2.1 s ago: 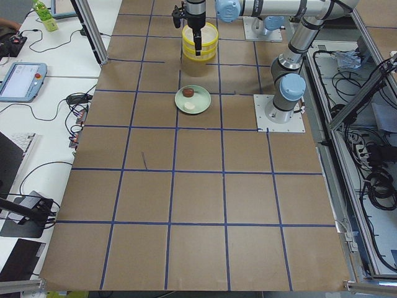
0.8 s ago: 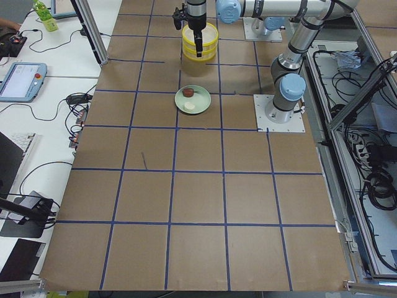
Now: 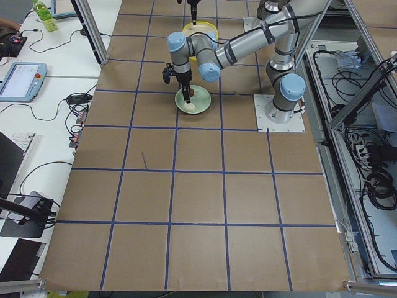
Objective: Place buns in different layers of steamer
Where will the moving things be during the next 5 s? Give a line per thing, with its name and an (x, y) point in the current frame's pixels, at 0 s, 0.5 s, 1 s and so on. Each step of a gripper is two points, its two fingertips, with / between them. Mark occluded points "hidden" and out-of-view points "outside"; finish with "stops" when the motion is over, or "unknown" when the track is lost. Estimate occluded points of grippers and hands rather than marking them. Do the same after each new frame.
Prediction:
white bun: (189, 106) (189, 106) (189, 107) (188, 105) (186, 102) (185, 95) (186, 75) (188, 55) (189, 42) stops
yellow steamer layer: (200, 37) (200, 37) (200, 37) (198, 32) (194, 26) (191, 20) (192, 15) (194, 10) (194, 7) (195, 7) (195, 11)
left gripper: (188, 102)/(188, 96) (186, 108)/(186, 101) (185, 112)/(185, 105) (185, 109)/(185, 103) (184, 106)/(184, 101) (185, 98)/(185, 94) (186, 77)/(186, 73) (187, 56)/(188, 52) (190, 42)/(191, 38) (192, 45)/(191, 38) (188, 58)/(187, 51)
right gripper: (194, 25)/(194, 20) (195, 26)/(195, 21) (196, 25)/(196, 22) (194, 21)/(194, 18) (192, 15)/(192, 12) (190, 11)/(190, 8) outside outside outside outside outside

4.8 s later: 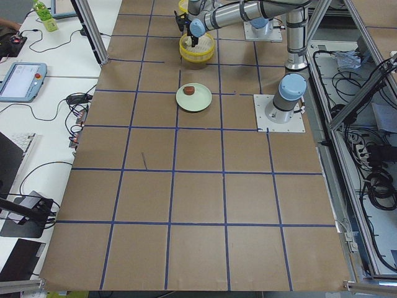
brown bun: (189, 91) (189, 91) (189, 91) (189, 91) (189, 90) (184, 82) (183, 68) (181, 53) (185, 46) (188, 40) (192, 36)
yellow steamer layer: (195, 7) (194, 16) (194, 26) (193, 33) (194, 34) (198, 36) stops
left gripper: (194, 47)/(192, 39) (182, 71)/(182, 64) (182, 88)/(182, 82) (189, 94)/(189, 88) (188, 92)/(188, 88) (185, 83)/(185, 79) (184, 68)/(184, 64) (183, 54)/(183, 49) (186, 47)/(186, 43) (190, 41)/(190, 37) (192, 36)/(192, 32)
right gripper: outside (191, 10)/(191, 7) (192, 16)/(192, 13) (192, 22)/(192, 19) (193, 24)/(193, 21) (195, 25)/(195, 22) outside outside outside outside outside

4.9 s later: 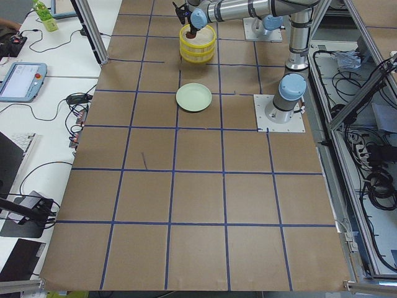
brown bun: (191, 35) (196, 43) stops
left gripper: (193, 35)/(192, 32) (191, 39)/(191, 33) (195, 43)/(195, 37) (200, 48)/(200, 42) (204, 51)/(203, 45) stops

